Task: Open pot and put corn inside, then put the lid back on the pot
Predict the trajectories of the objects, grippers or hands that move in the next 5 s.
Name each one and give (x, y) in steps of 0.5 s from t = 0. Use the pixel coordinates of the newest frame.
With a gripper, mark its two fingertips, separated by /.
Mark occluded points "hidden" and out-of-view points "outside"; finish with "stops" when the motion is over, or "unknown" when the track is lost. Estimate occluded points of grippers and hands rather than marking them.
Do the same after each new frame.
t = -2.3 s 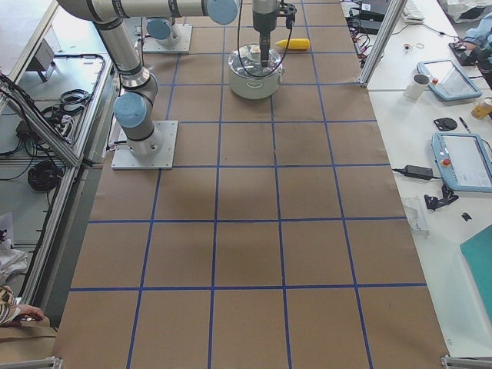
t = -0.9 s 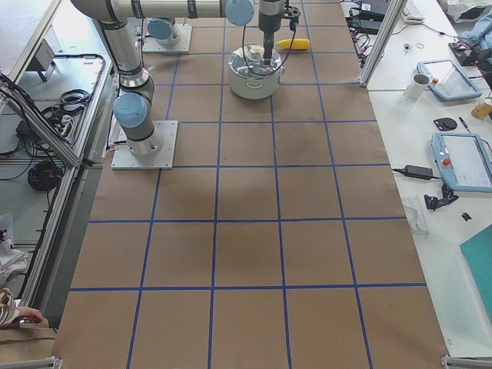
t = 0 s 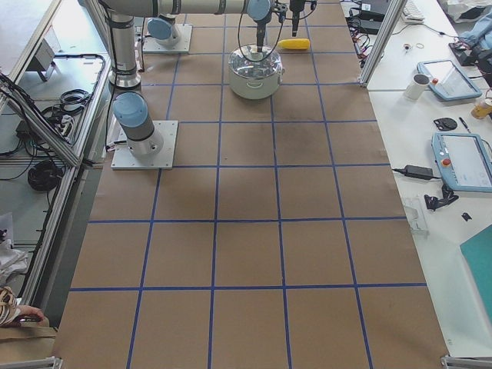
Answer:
yellow corn cob: (294, 45) (294, 45) (293, 43) (293, 39) (291, 30) (290, 17) (290, 12) stops
robot's left gripper: (294, 28)/(294, 37) (294, 37)/(294, 46) (292, 44)/(293, 51) (292, 44)/(293, 48) (289, 36)/(290, 41) (285, 25)/(285, 27) (284, 23)/(285, 24) (285, 23)/(285, 24) stops
robot's right gripper: (261, 40)/(260, 52) (260, 49)/(258, 60) (260, 51)/(258, 60) (260, 51)/(259, 60) (260, 53)/(259, 61) (260, 52)/(259, 60) (257, 52)/(255, 60) (256, 51)/(254, 59) (256, 52)/(255, 58) (257, 49)/(256, 55) (262, 41)/(261, 48)

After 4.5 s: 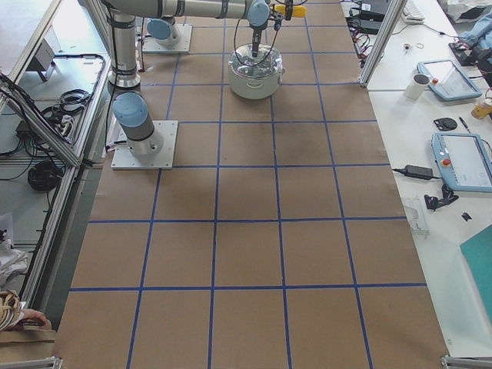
glass pot lid: (255, 60) (262, 58) (269, 58) (279, 80) (279, 80) (276, 79) (270, 75) (265, 75) (262, 70) (261, 61) (261, 52)
yellow corn cob: (290, 12) (289, 10) (288, 8) hidden hidden (258, 42) (253, 56) (253, 67) (254, 73) stops
robot's left gripper: (285, 23)/(285, 23) (284, 19)/(284, 20) (279, 24)/(279, 25) (272, 35)/(272, 36) (263, 47)/(263, 48) (255, 59)/(255, 60) (255, 67)/(255, 68) (255, 59)/(255, 68) (257, 43)/(258, 54) (274, 11)/(275, 21) outside/(280, 5)
robot's right gripper: (257, 49)/(256, 55) (262, 41)/(261, 48) (275, 56)/(275, 64) (279, 68)/(280, 76) (279, 69)/(280, 77) (279, 69)/(280, 77) (271, 63)/(271, 72) (265, 62)/(265, 70) (262, 63)/(262, 72) (260, 54)/(260, 62) (261, 41)/(260, 48)

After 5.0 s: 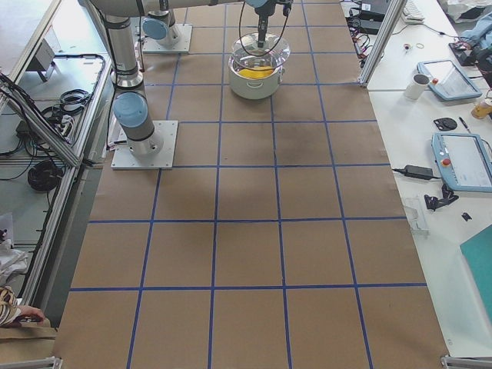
glass pot lid: (261, 52) (258, 52) (256, 55) (256, 57) (255, 58) stops
robot's left gripper: outside/(280, 5) outside outside outside outside/(269, 0) stops
robot's right gripper: (261, 41)/(260, 48) (259, 41)/(258, 48) (257, 44)/(257, 51) (255, 48)/(255, 54) (254, 48)/(253, 55) (255, 49)/(255, 55) stops

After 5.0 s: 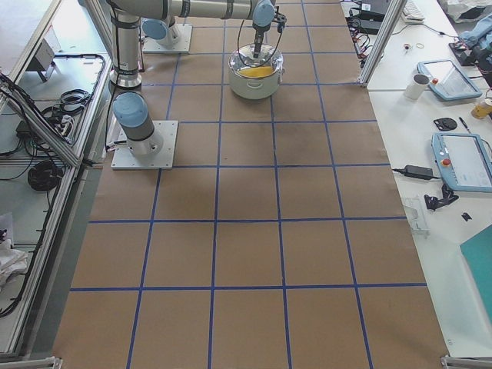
robot's right gripper: (257, 51)/(256, 58) (256, 52)/(256, 58) (257, 51)/(256, 57) (256, 52)/(255, 58) (256, 52)/(255, 58) (256, 51)/(255, 58) (256, 52)/(254, 58) (256, 52)/(255, 59) (256, 51)/(255, 59) (260, 44)/(258, 56) (274, 44)/(272, 58)

